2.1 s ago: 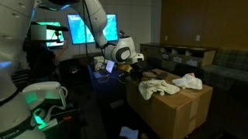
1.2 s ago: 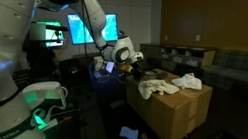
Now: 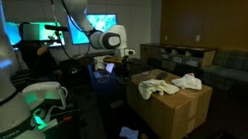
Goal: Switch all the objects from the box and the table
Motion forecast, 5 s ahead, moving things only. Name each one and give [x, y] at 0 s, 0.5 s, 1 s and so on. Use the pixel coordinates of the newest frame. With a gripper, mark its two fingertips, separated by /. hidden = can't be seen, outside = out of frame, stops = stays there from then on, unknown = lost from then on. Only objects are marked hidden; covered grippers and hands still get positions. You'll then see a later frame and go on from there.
dark whiteboard eraser: [124, 78] [119, 96] [120, 110] [121, 118] [124, 115] stops
gripper: [125, 82]/[122, 81] [120, 98]/[116, 97] [120, 116]/[117, 114] [117, 120]/[114, 118] [121, 118]/[119, 116] [124, 120]/[119, 115] [124, 118]/[118, 112] [116, 106]/[111, 100] [108, 101]/[104, 96] [109, 102]/[106, 96] [111, 104]/[108, 98]

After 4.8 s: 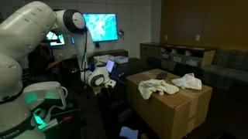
dark oval sponge: [117, 104] [117, 104] [117, 104] [117, 105] [117, 105] [117, 106] [117, 103] [117, 94] [118, 86] [126, 80] [136, 75]
gripper: [111, 103]/[107, 97] [113, 105]/[110, 99] [115, 108]/[111, 101] [116, 110]/[112, 103] [116, 110]/[114, 105] [116, 109]/[113, 105] [115, 104]/[112, 101] [114, 98]/[111, 95] [116, 90]/[112, 89] [123, 81]/[119, 80] [136, 76]/[131, 76]

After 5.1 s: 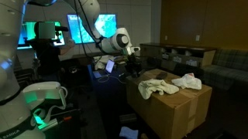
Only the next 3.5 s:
dark oval sponge: [139, 74] [142, 77] stops
gripper: [139, 77]/[134, 77] [144, 80]/[138, 80] [144, 78]/[137, 78] [141, 70]/[132, 69] [132, 63]/[124, 62] [116, 67]/[109, 63] [105, 75]/[98, 69] [122, 71]/[108, 67]

